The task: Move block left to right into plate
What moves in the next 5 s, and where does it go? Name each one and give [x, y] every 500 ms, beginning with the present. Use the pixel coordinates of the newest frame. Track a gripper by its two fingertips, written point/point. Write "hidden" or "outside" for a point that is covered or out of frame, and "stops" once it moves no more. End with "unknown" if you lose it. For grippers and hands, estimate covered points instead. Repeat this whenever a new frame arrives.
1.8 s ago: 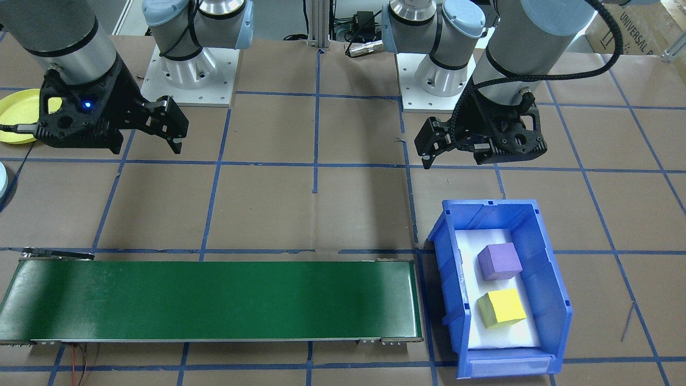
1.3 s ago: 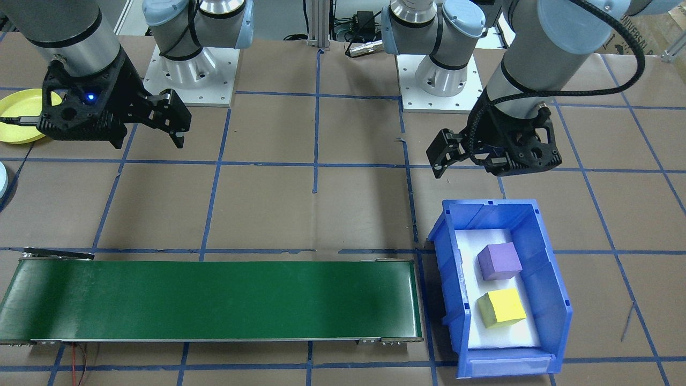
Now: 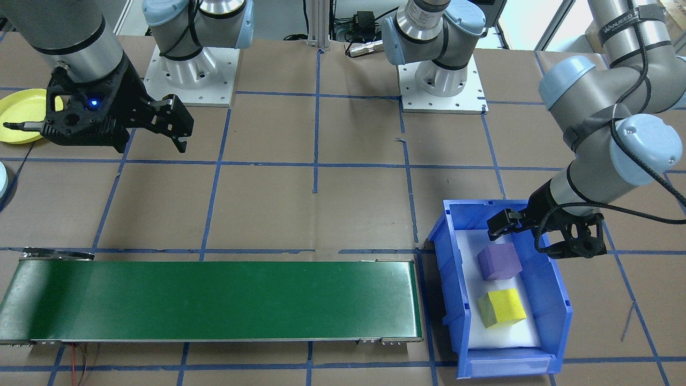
right gripper: [492, 238]/[539, 251] [490, 244]/[536, 258] [489, 250]/[534, 265] [487, 256]/[531, 272] [483, 261]/[525, 277] [478, 265]/[519, 282] [480, 267]/[521, 283] [482, 268]/[521, 284] [483, 267]/[518, 283] [486, 260]/[519, 271] [491, 248]/[523, 249]

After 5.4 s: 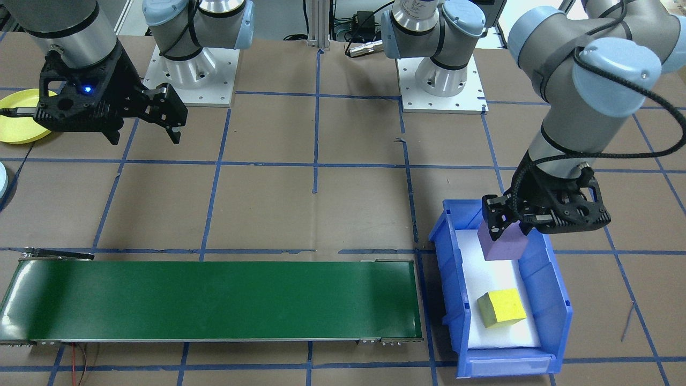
purple cube: [503, 240] [450, 252] [414, 264] [392, 278] [369, 291] [351, 291] [335, 291] [317, 291] [299, 291] [281, 292] [263, 292]
yellow cube: [502, 308] [502, 308] [502, 308] [502, 308] [502, 308] [502, 308] [503, 307] [506, 306] [510, 306] [487, 298] [440, 283]
right gripper: [494, 238]/[526, 233] [443, 250]/[472, 245] [418, 263]/[451, 258] [413, 277]/[453, 273] [410, 290]/[458, 287] [487, 309]/[533, 302] [497, 321]/[535, 317] [498, 323]/[533, 319] [500, 321]/[531, 318] [476, 311]/[506, 306] [427, 291]/[459, 284]

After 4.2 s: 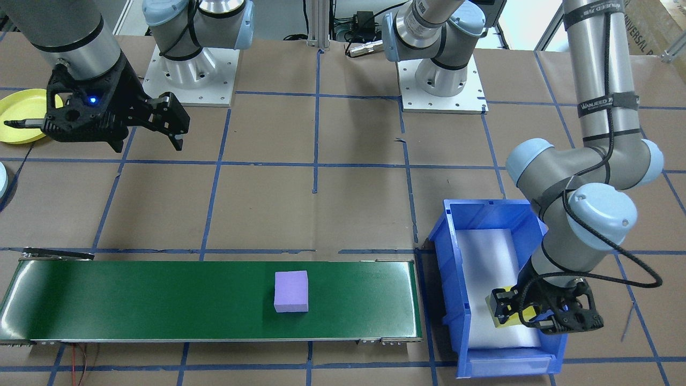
purple cube: [290, 292] [272, 292] [254, 292] [236, 292] [218, 292] [200, 292] [181, 292] [163, 292] [144, 292] [126, 292] [109, 292]
yellow cube: [511, 306] [464, 290] [417, 275] [380, 279] [360, 287] [345, 289] [327, 289] [309, 289] [291, 289] [274, 289] [256, 289]
left gripper: [179, 150]/[118, 151] [178, 150]/[117, 151] [177, 150]/[117, 151] [156, 153]/[95, 154] [84, 180]/[40, 181] [39, 228]/[4, 233] [52, 280]/[8, 291] [69, 286]/[31, 300] [80, 286]/[44, 300] [85, 286]/[51, 300] [89, 286]/[55, 299]
right gripper: [501, 321]/[531, 317] [452, 301]/[483, 296] [404, 282]/[436, 274] [368, 285]/[398, 284] [360, 287]/[392, 286] [393, 251]/[435, 248] [453, 184]/[509, 183] [464, 174]/[519, 172] [464, 172]/[520, 169] [464, 168]/[519, 165] [463, 162]/[518, 161]

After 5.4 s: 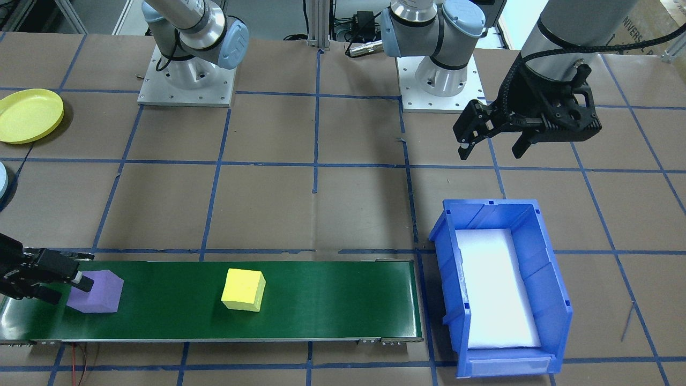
purple cube: [95, 292] [77, 292] [48, 269] [16, 242] hidden hidden hidden hidden hidden hidden hidden
yellow cube: [243, 289] [226, 289] [208, 289] [190, 289] [173, 289] [157, 289] [140, 289] [123, 289] [105, 289] [87, 289] [69, 289]
left gripper: [91, 285]/[59, 299] [91, 286]/[54, 297] [59, 264]/[33, 274] [22, 238]/[9, 247] outside outside outside outside outside outside outside

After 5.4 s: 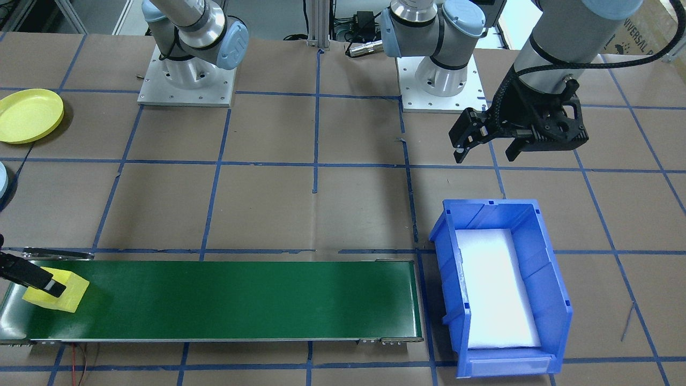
yellow cube: [56, 289] [38, 285] [18, 238] [4, 165] [4, 117] [12, 114] [20, 112] stops
left gripper: [63, 291]/[30, 287] [53, 285]/[19, 283] [30, 238]/[7, 235] [12, 196]/[0, 193] outside outside [15, 113]/[2, 115] [73, 120]/[44, 120] [130, 127]/[86, 125] [188, 134]/[127, 131] [191, 140]/[130, 138]

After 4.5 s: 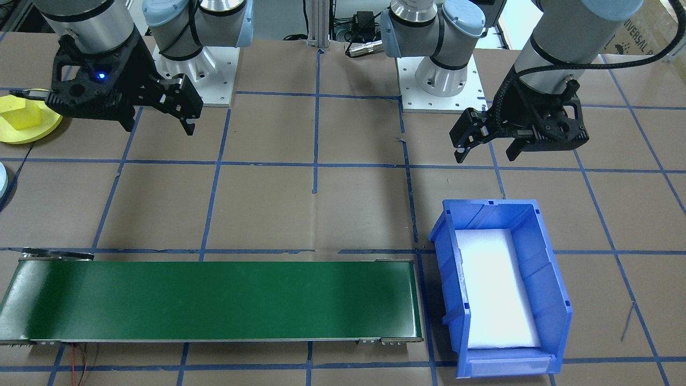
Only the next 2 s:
left gripper: [191, 134]/[130, 131] [192, 141]/[130, 138] [192, 148]/[131, 145] [193, 153]/[132, 151] [193, 153]/[132, 151]
right gripper: [459, 162]/[510, 160] [459, 158]/[510, 154] [459, 155]/[509, 149] [460, 152]/[510, 144] [464, 148]/[514, 139]

